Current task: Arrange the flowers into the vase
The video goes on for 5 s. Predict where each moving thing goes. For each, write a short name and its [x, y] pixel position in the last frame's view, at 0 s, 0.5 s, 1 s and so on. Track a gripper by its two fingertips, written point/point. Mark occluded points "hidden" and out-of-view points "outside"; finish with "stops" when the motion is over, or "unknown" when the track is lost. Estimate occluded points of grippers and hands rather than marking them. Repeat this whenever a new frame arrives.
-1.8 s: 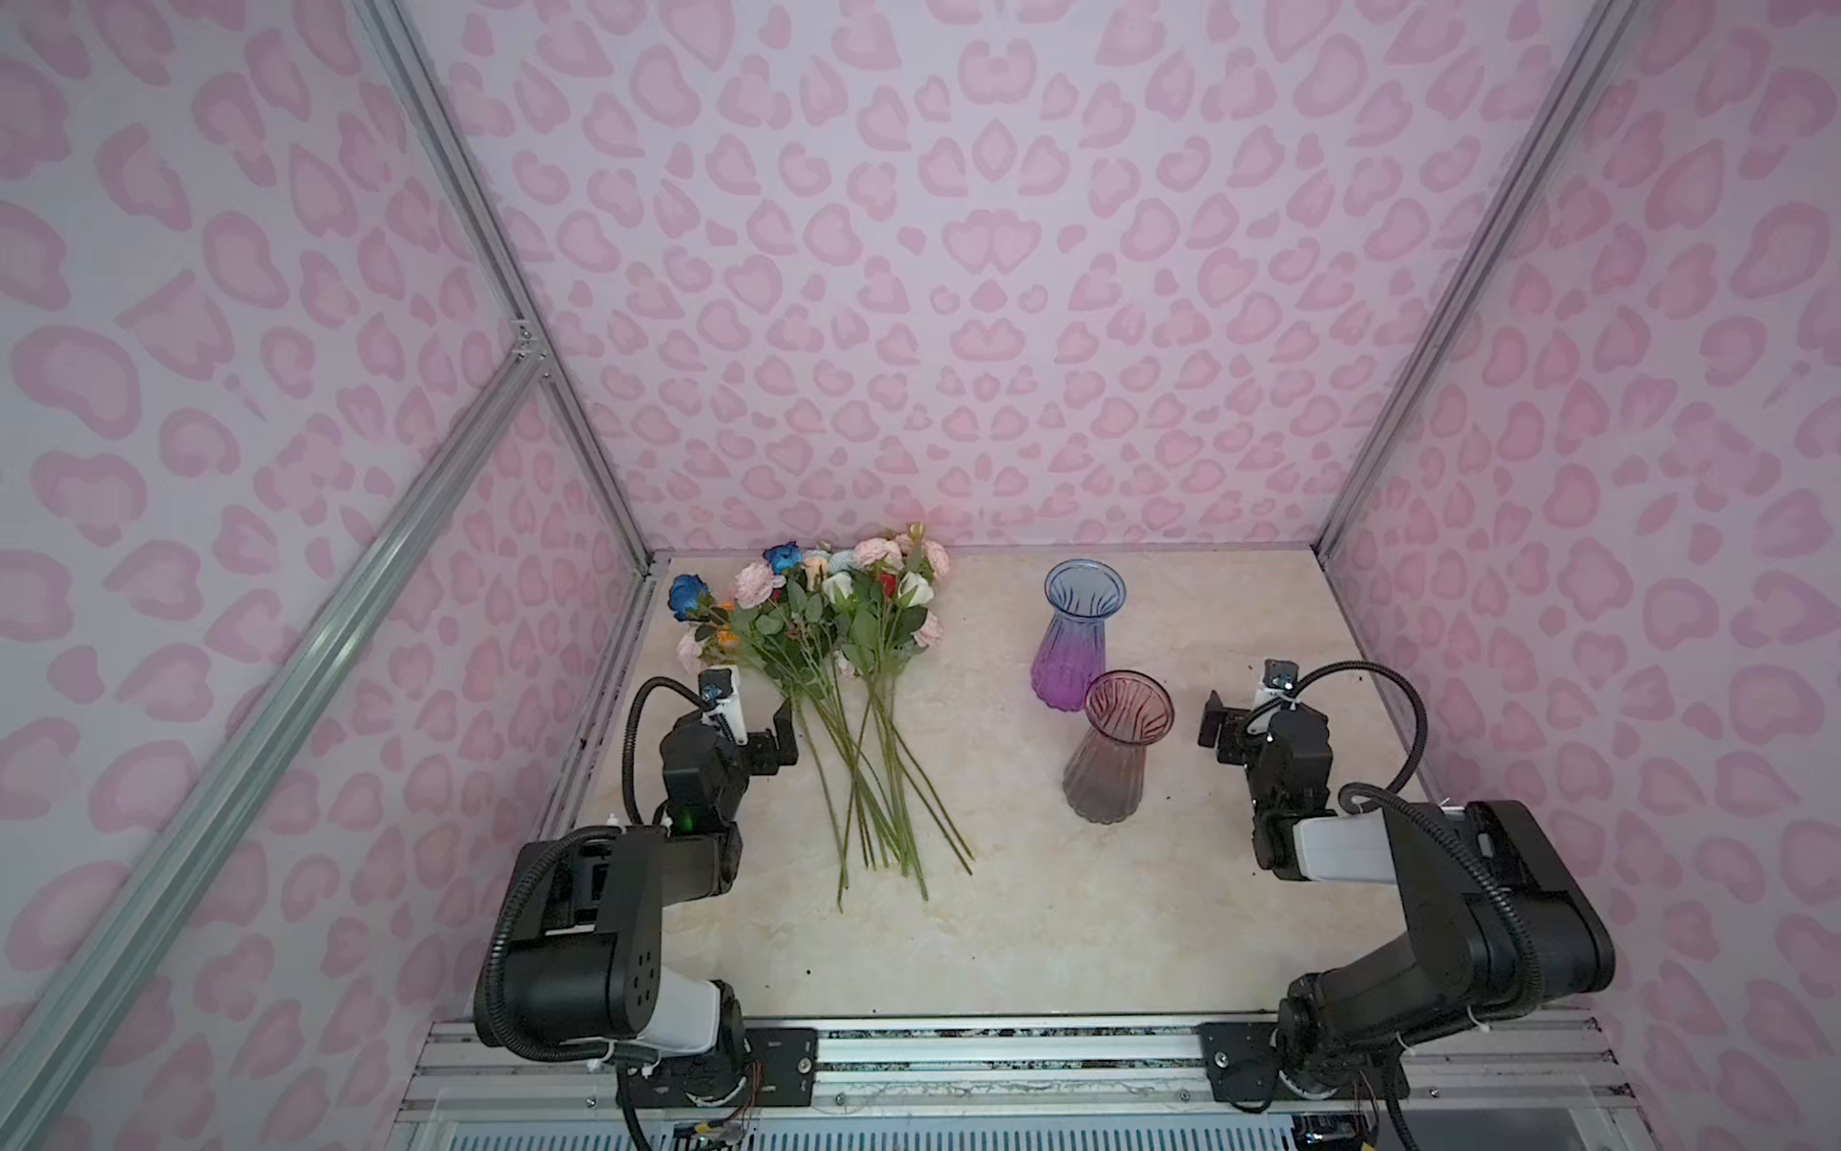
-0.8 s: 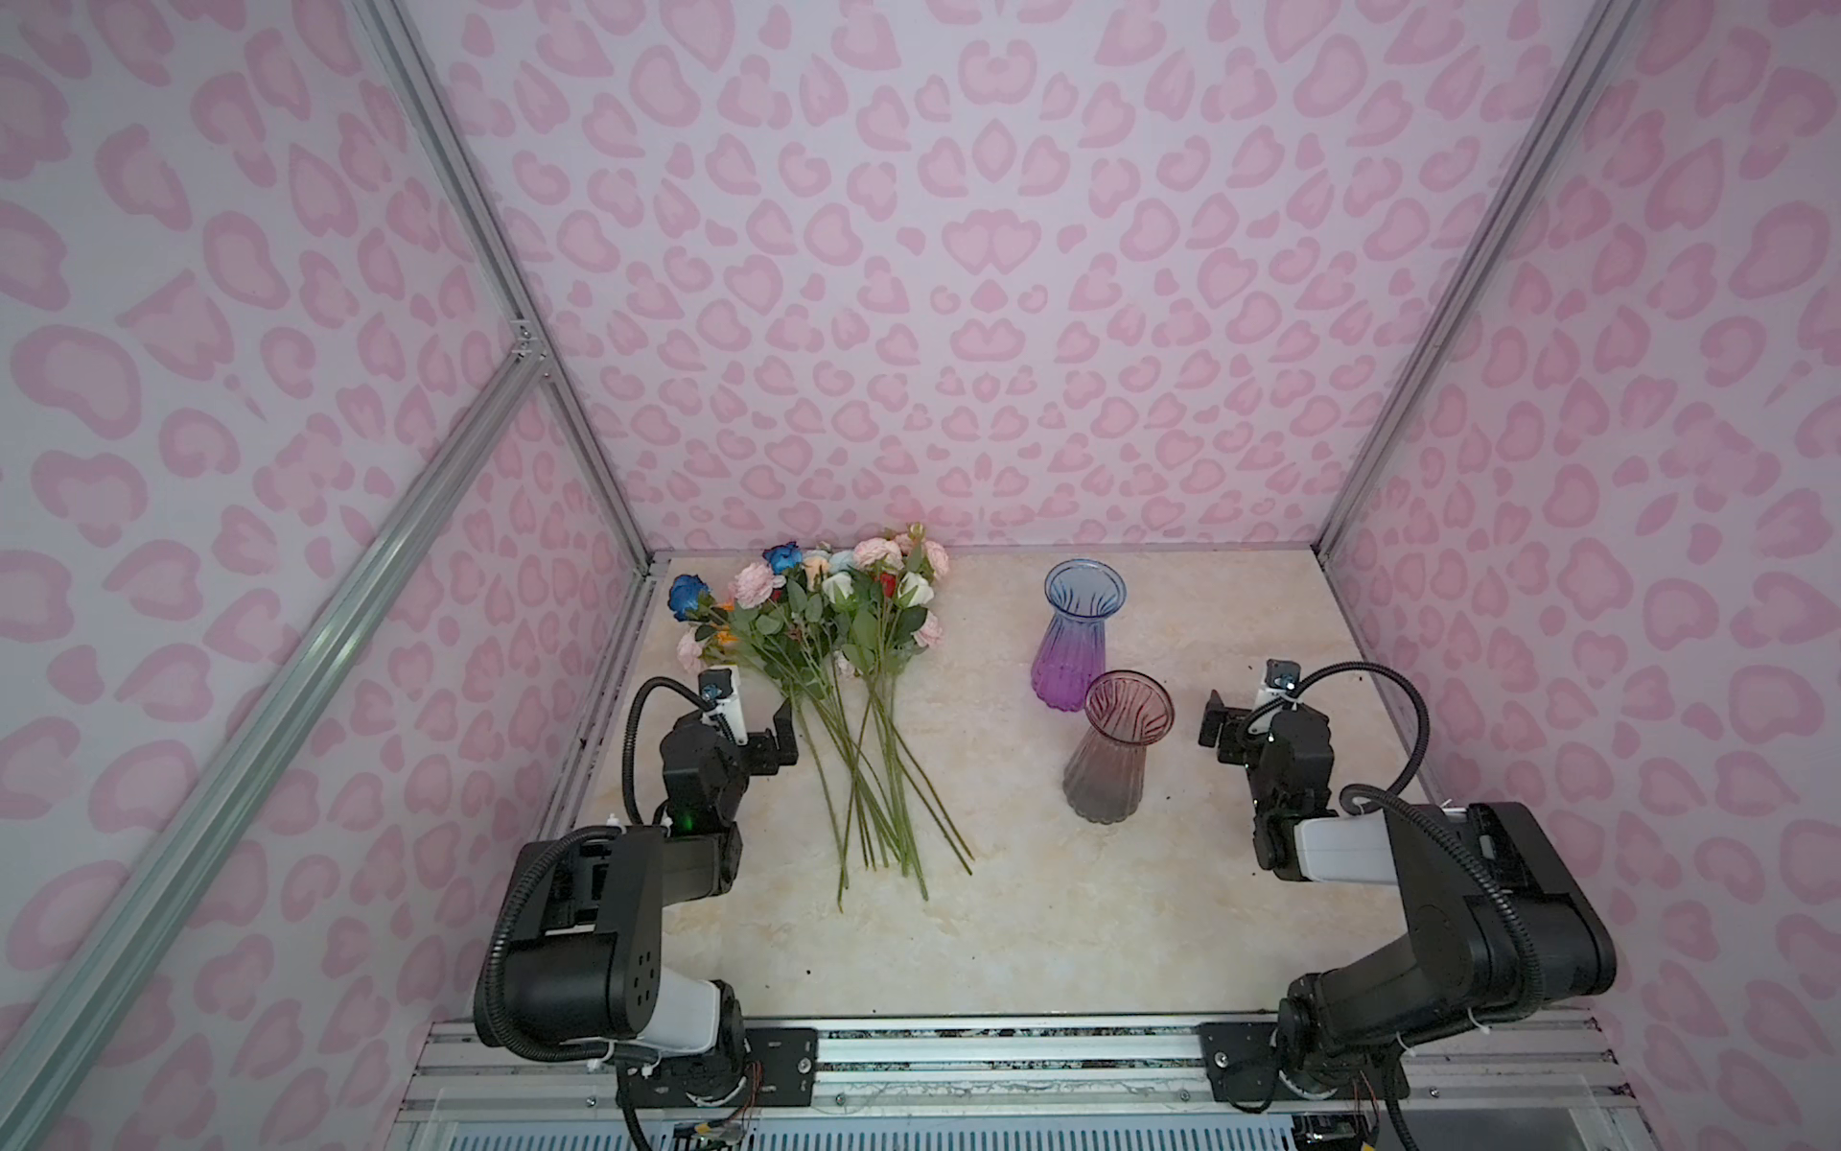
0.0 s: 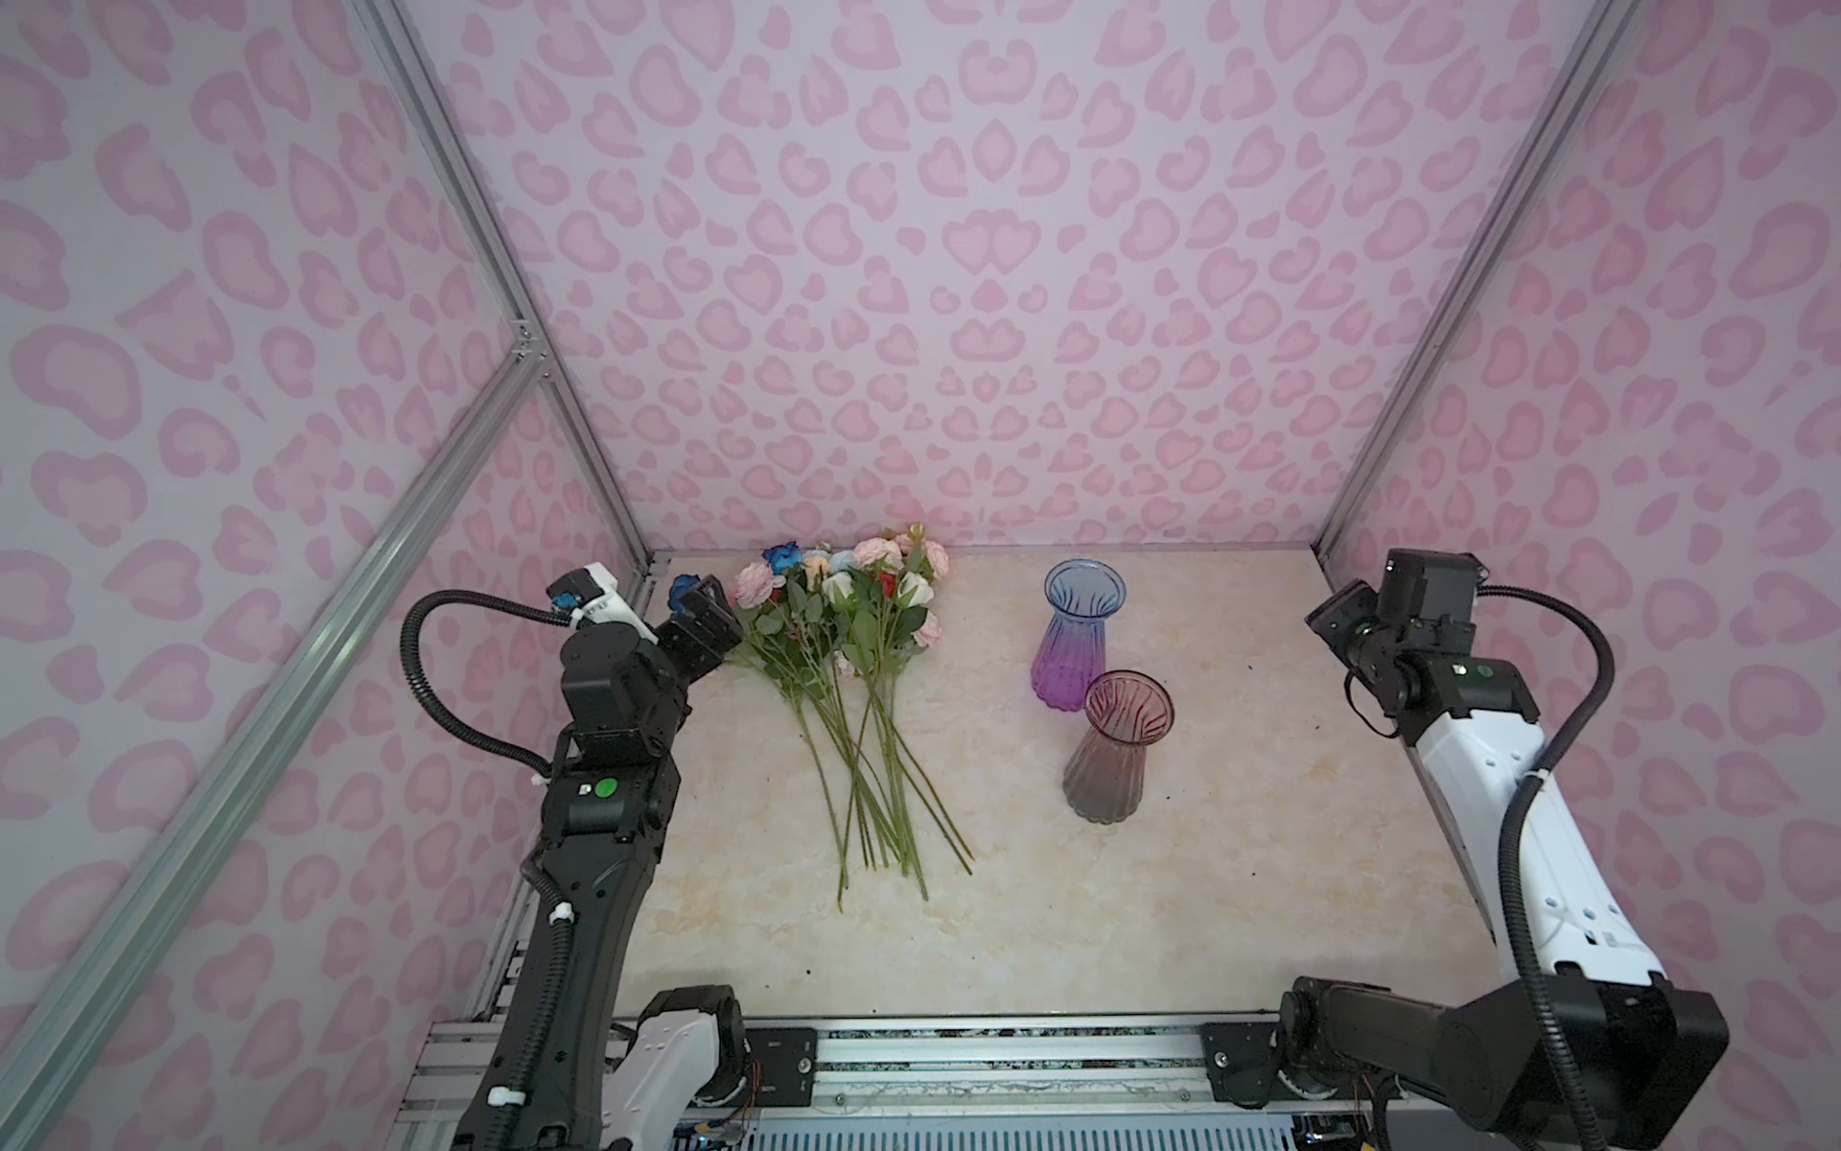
dark red ribbed glass vase: [1116, 745] [1116, 745] [1116, 745] [1107, 745] [1086, 749] [1060, 754] [1041, 757] stops
pink peony stem with two blooms and a bud: [895, 647] [895, 647] [895, 647] [895, 647] [895, 647] [895, 647] [895, 647] [899, 645] [906, 593] [914, 473] [938, 427]
robot's left gripper: [655, 624]/[718, 581] [781, 701]/[816, 674] [845, 706]/[882, 686] [852, 712]/[890, 694] [857, 711]/[893, 693] [892, 715]/[925, 704] [881, 723]/[914, 716] [899, 725]/[905, 724] [894, 671]/[897, 670] [895, 628]/[897, 628] [915, 610]/[918, 611]
robot's right gripper: [1329, 603]/[1367, 641] [1203, 624]/[1253, 639] [1148, 711]/[1180, 713] [1143, 716]/[1165, 718] [1114, 719]/[1128, 721] [1087, 731]/[1099, 733] [1053, 726]/[1072, 730] [1111, 698]/[1135, 704] [1136, 677]/[1160, 682] [1128, 627]/[1164, 627] [978, 577]/[1008, 557]

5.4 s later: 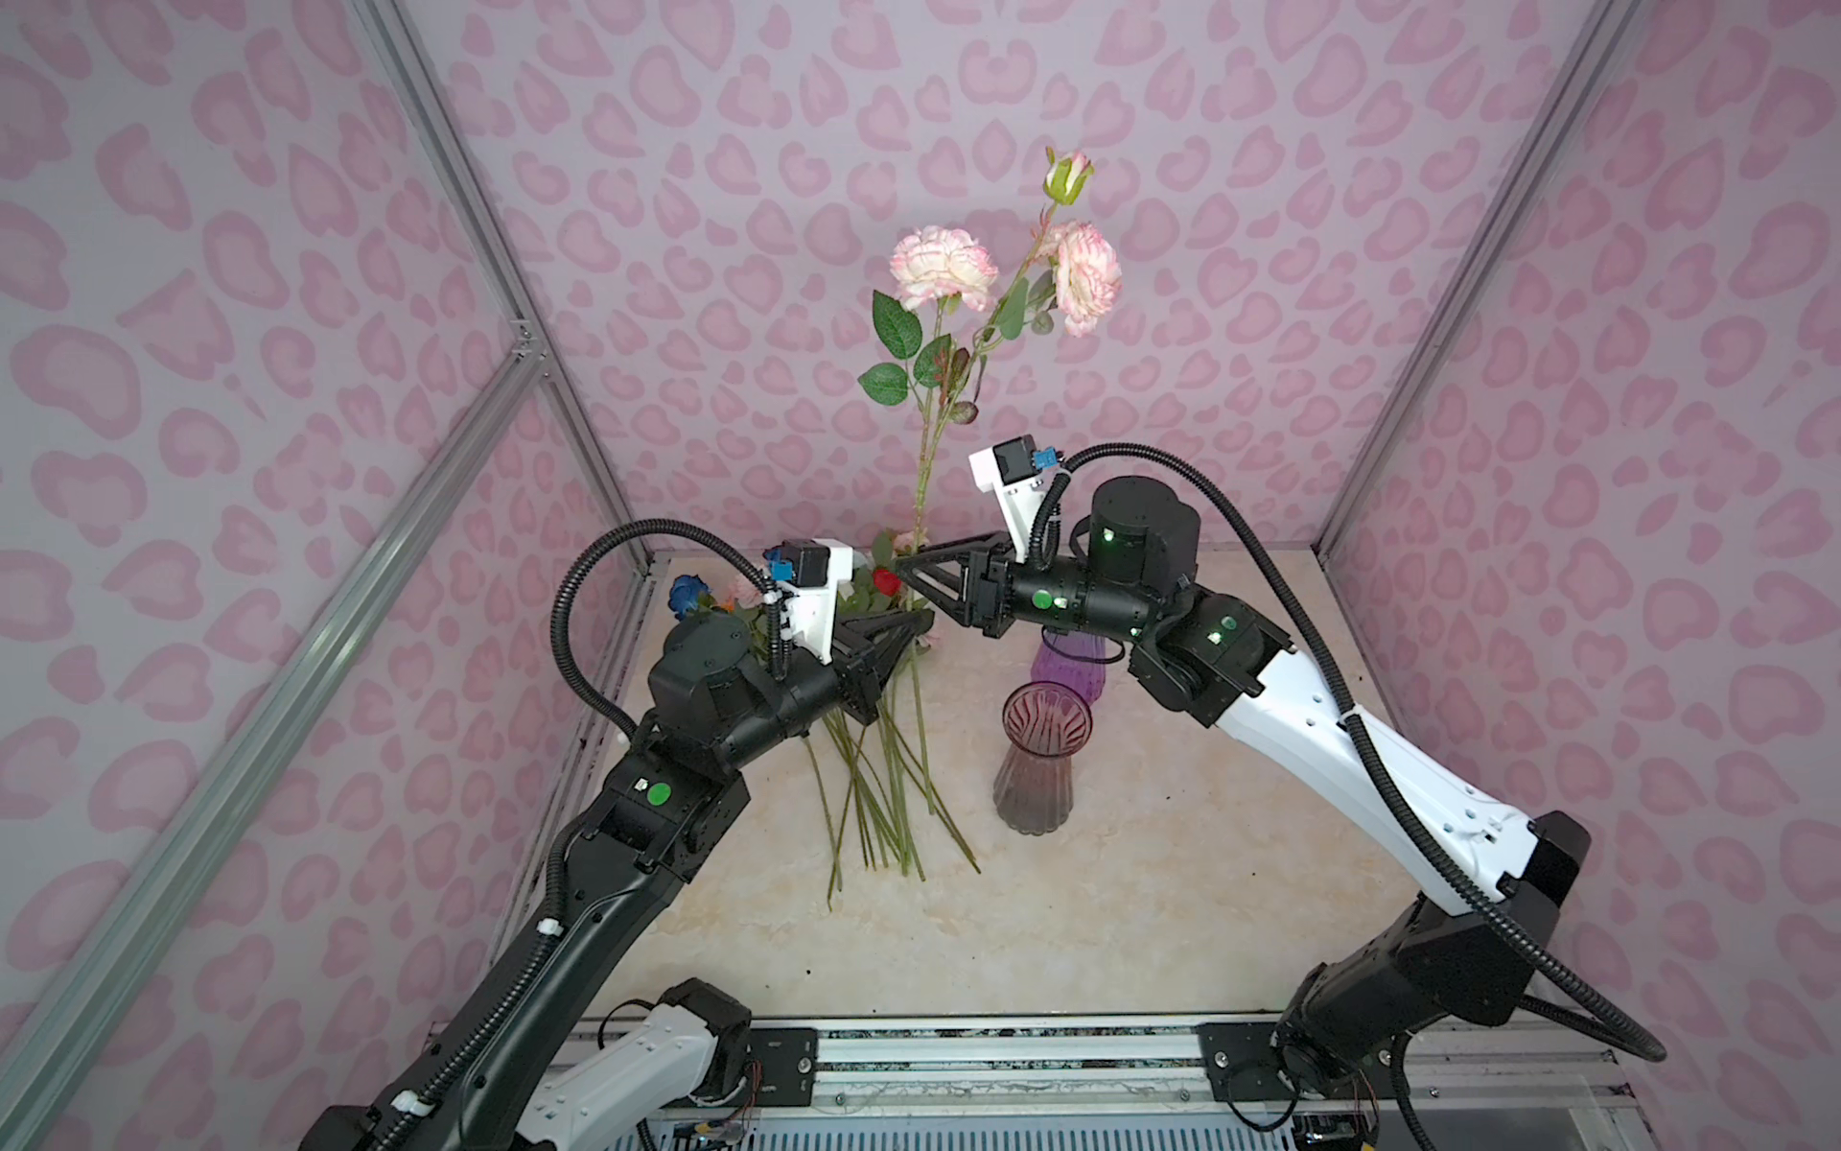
pink peony stem with two blooms and a bud: [958, 406] [1006, 354] [1124, 298] [1210, 340] [1137, 489] [1141, 541] [1160, 558] [1173, 568] stops
robot's left gripper: [918, 617]/[920, 619] [891, 611]/[928, 629] [775, 651]/[839, 647] [784, 664]/[846, 653] [810, 675]/[869, 663] [829, 680]/[885, 668] [832, 683]/[888, 672] [837, 685]/[892, 675] [852, 683]/[883, 676] [870, 671]/[892, 664] [873, 675]/[882, 673]
robot's right gripper: [897, 569]/[911, 560] [899, 556]/[900, 555] [1026, 451]/[1028, 451] [1073, 496]/[1074, 495] [1052, 619]/[1054, 619] [1059, 649]/[1069, 648] [1066, 651]/[1087, 649] [1071, 660]/[1098, 656] [1127, 666]/[1132, 665] [1152, 692]/[1156, 691] [1164, 696]/[1168, 695]

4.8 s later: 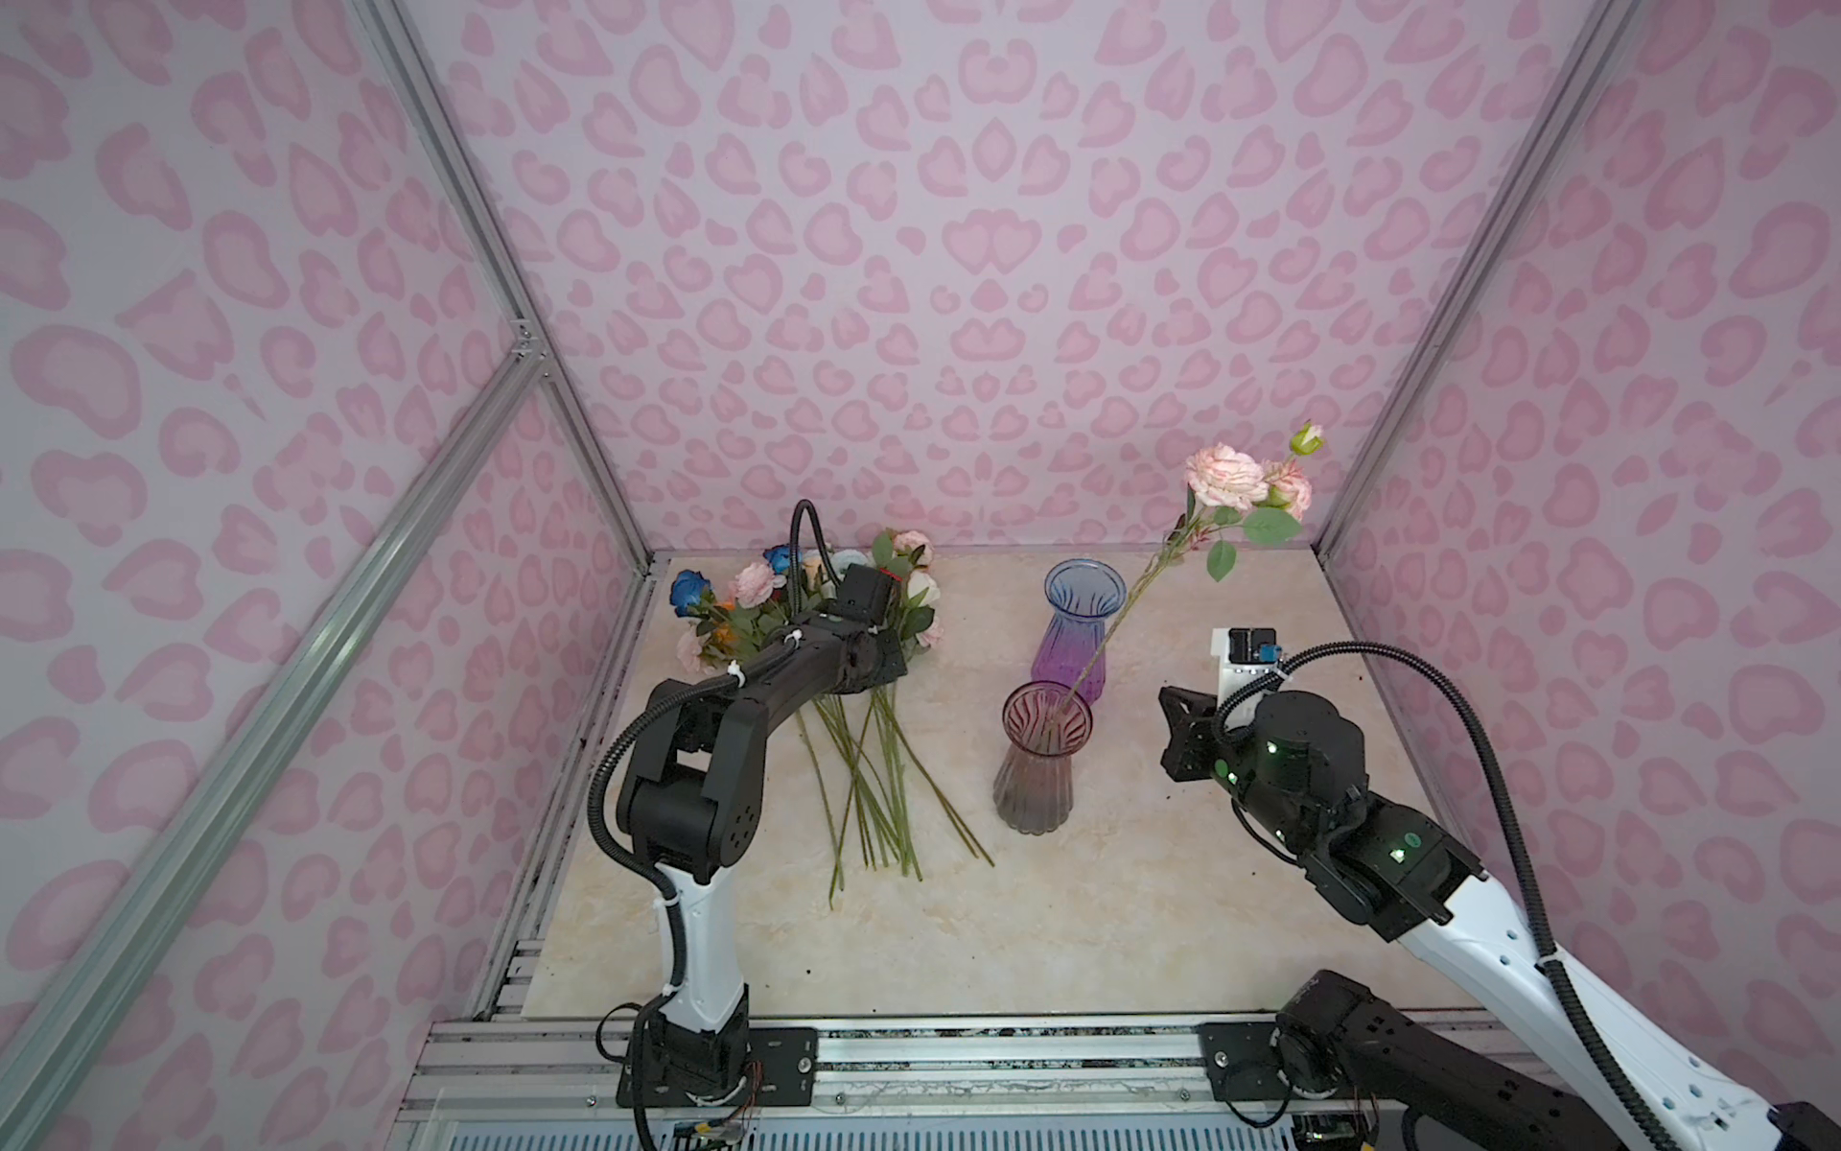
white rose with bare stem: [872, 696] [876, 707] [880, 719] [888, 727] [889, 728] [887, 730] [895, 704] [921, 641] [948, 609] [955, 619] [941, 610]
robot's left gripper: [871, 670]/[887, 666] [871, 669]/[875, 668] [860, 667]/[881, 661] [893, 711]/[914, 706] [892, 743]/[913, 738] [885, 742]/[893, 740] [886, 719]/[889, 718] [931, 680]/[934, 681] [973, 678]/[975, 680] [982, 689]/[984, 690] [953, 679]/[985, 704]
robot's right gripper: [1162, 692]/[1165, 692] [1163, 694]/[1167, 694] [1148, 690]/[1154, 690] [1136, 697]/[1143, 696] [1148, 721]/[1156, 721] [1150, 731]/[1158, 729] [1153, 729]/[1161, 728] [1128, 712]/[1145, 705] [994, 772]/[1018, 747] [973, 734]/[982, 725] [963, 721]/[964, 721]

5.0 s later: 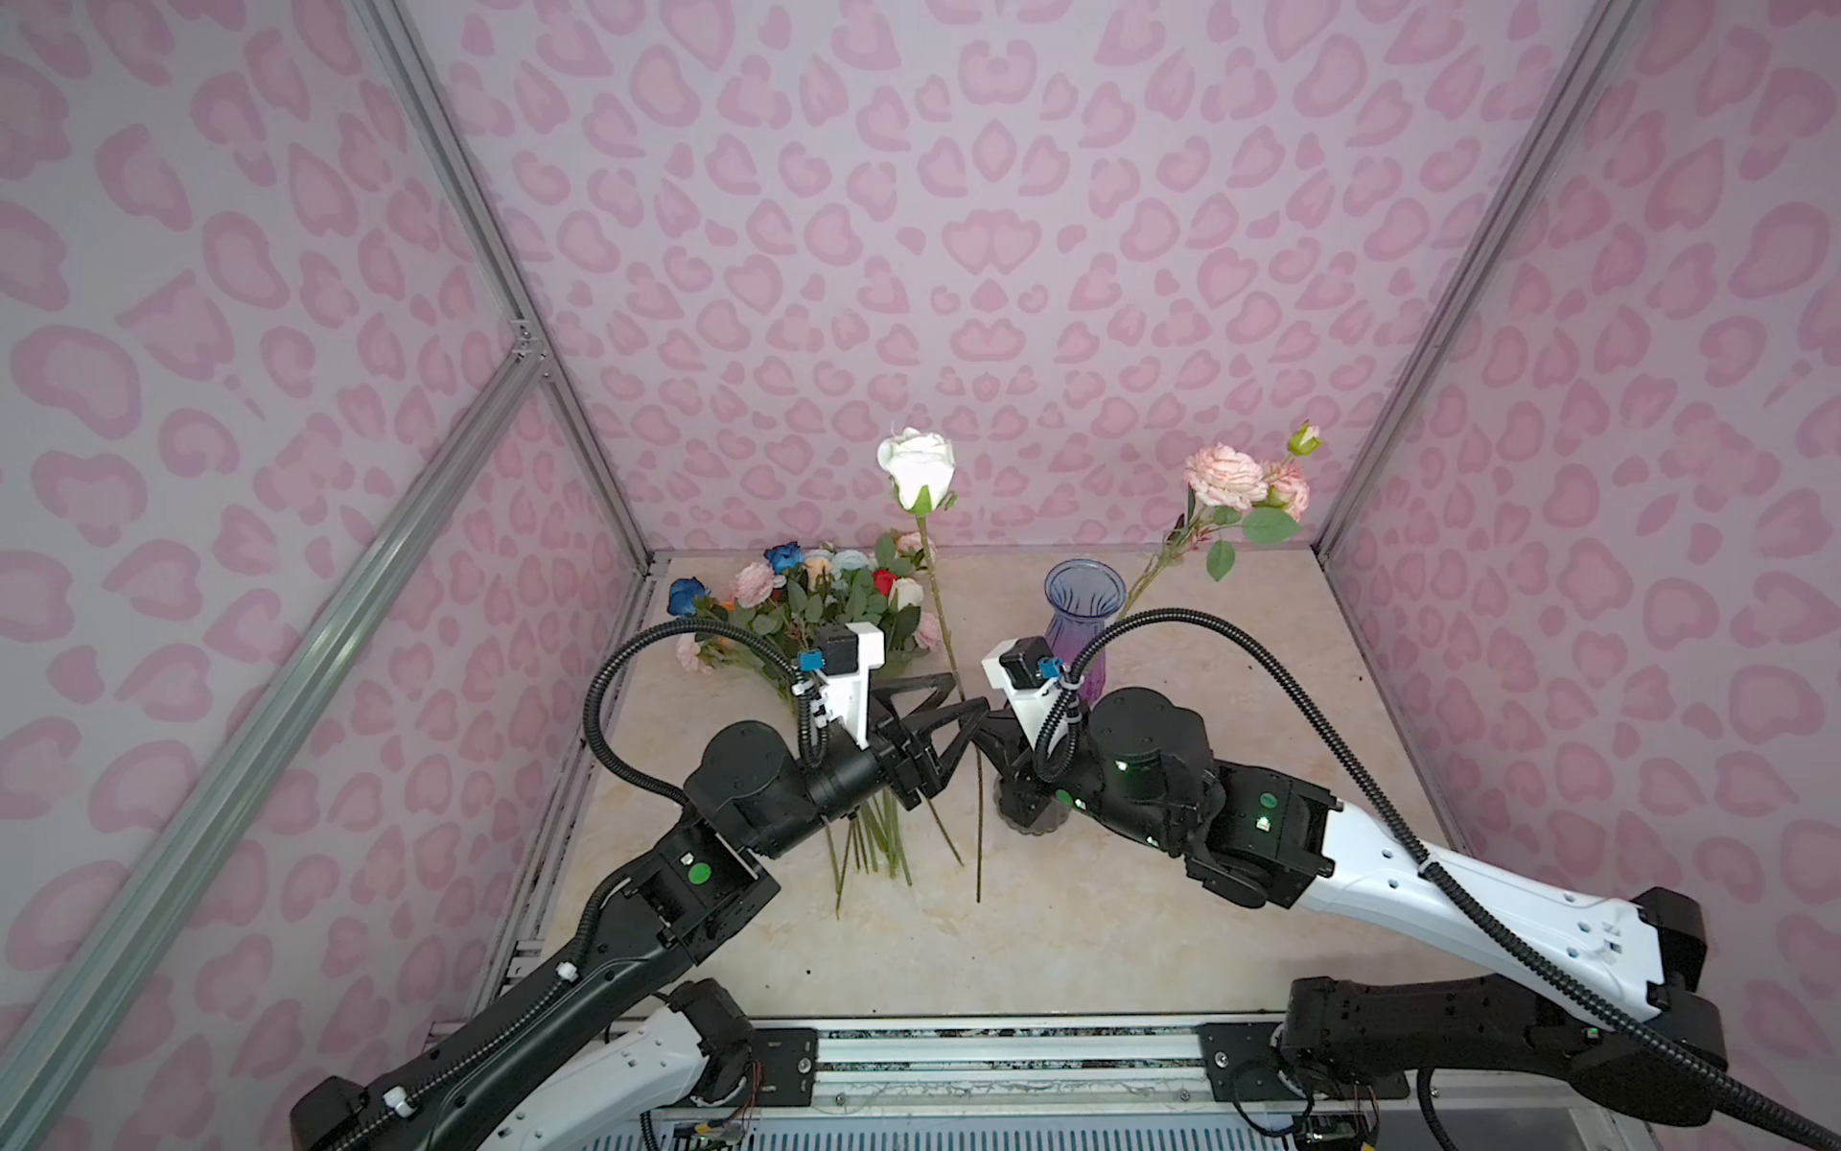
white rose with bare stem: [941, 610] [1036, 475] [1064, 478] [1059, 550] [1053, 622] [1037, 610] stops
white rose with leafy stem: [889, 696] [889, 696] [889, 696] [889, 696] [889, 696] [889, 696] [889, 696] [888, 697] [885, 684] [902, 639] [951, 631]
robot's left gripper: [953, 679]/[985, 704] [802, 724]/[849, 725] [802, 741]/[848, 734] [814, 745]/[862, 736] [822, 746]/[872, 736] [824, 747]/[874, 733] [860, 719]/[885, 716] [860, 739]/[869, 739] [875, 726]/[877, 726] [903, 708]/[906, 708] [959, 716]/[961, 718]
robot's right gripper: [963, 721]/[964, 721] [1030, 597]/[1032, 596] [1069, 574]/[1070, 573] [1062, 659]/[1064, 658] [1061, 679]/[1078, 672] [1076, 684]/[1094, 677] [1100, 701]/[1118, 695] [1119, 711]/[1138, 705] [1128, 707]/[1147, 702] [1101, 710]/[1131, 697] [989, 718]/[1015, 691]

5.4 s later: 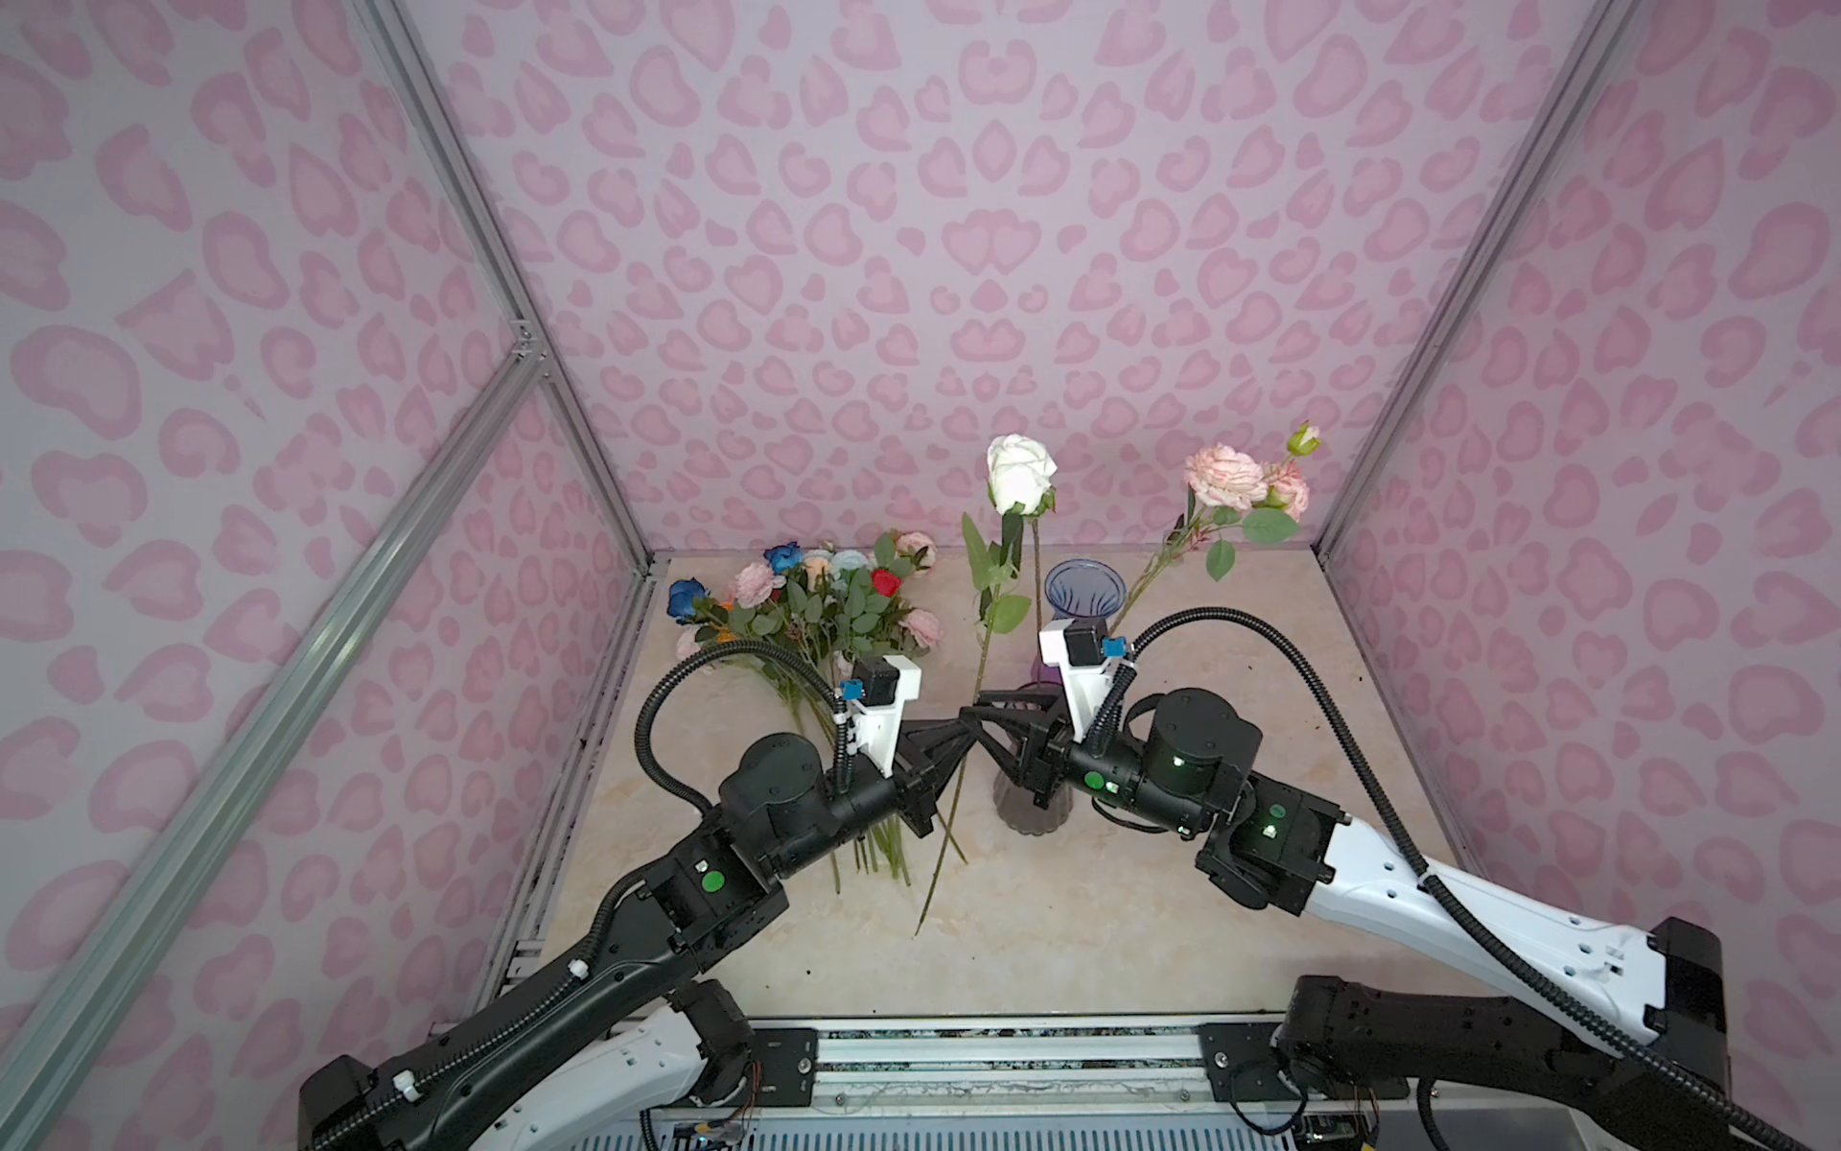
white rose with leafy stem: [987, 624] [1017, 598] [1079, 538] [1086, 543] [1083, 569] [1076, 608] [1081, 594] stops
light blue peony stem: [863, 662] [863, 662] [863, 662] [863, 662] [863, 662] [863, 662] [863, 662] [863, 662] [863, 662] [877, 642] [867, 552]
robot's left gripper: [977, 725]/[979, 727] [969, 715]/[985, 729] [860, 743]/[895, 751] [791, 786]/[824, 776] [790, 790]/[824, 778] [795, 785]/[830, 773] [805, 774]/[855, 756] [857, 733]/[893, 725] [876, 748]/[888, 746] [875, 721]/[878, 720] [855, 675]/[858, 674]
robot's right gripper: [962, 713]/[975, 699] [966, 693]/[967, 692] [1035, 629]/[1036, 629] [1113, 558]/[1114, 558] [1084, 628]/[1088, 627] [1078, 645]/[1101, 637] [1108, 684]/[1131, 677] [1145, 708]/[1167, 704] [1171, 717]/[1195, 714] stops

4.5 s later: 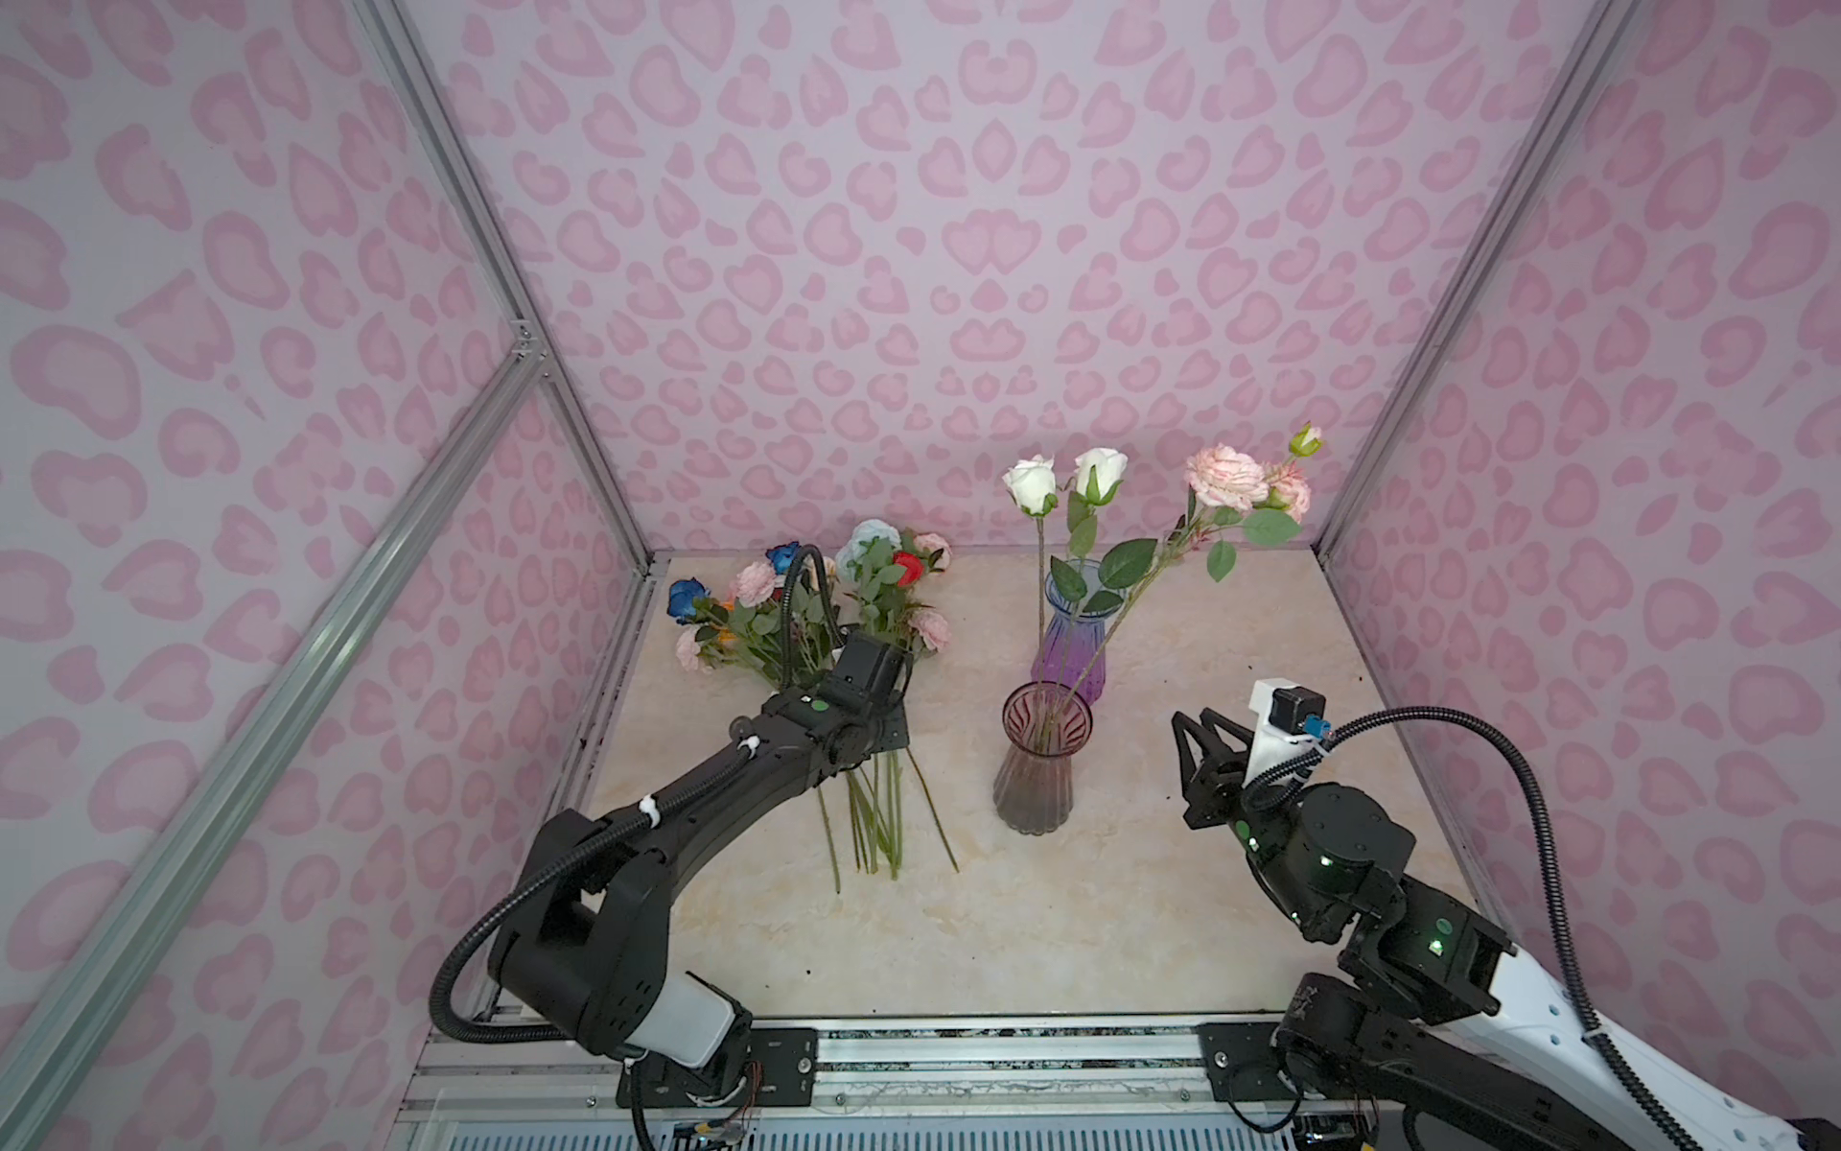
light blue peony stem: [877, 642] [867, 552] [948, 477] [958, 469] [968, 462] [970, 458] [1073, 368] [1103, 382] [1079, 483] [1049, 522] [1036, 521]
robot's left gripper: [875, 721]/[878, 720] [855, 675]/[858, 674] [906, 683]/[909, 684] [923, 699]/[925, 701] [939, 721]/[941, 724] [926, 713]/[944, 728] [823, 742]/[854, 747] [803, 751]/[835, 751] [810, 757]/[841, 756] [825, 759]/[856, 757] [831, 761]/[863, 758]
robot's right gripper: [1175, 716]/[1199, 713] [1169, 716]/[1194, 713] [1110, 694]/[1147, 679] [1034, 657]/[1065, 634] [943, 653]/[966, 625] [916, 641]/[918, 639] [998, 581]/[1000, 580] [1054, 547]/[1056, 545] [1057, 632]/[1066, 628] [1066, 653]/[1082, 647] [1083, 674]/[1108, 664]

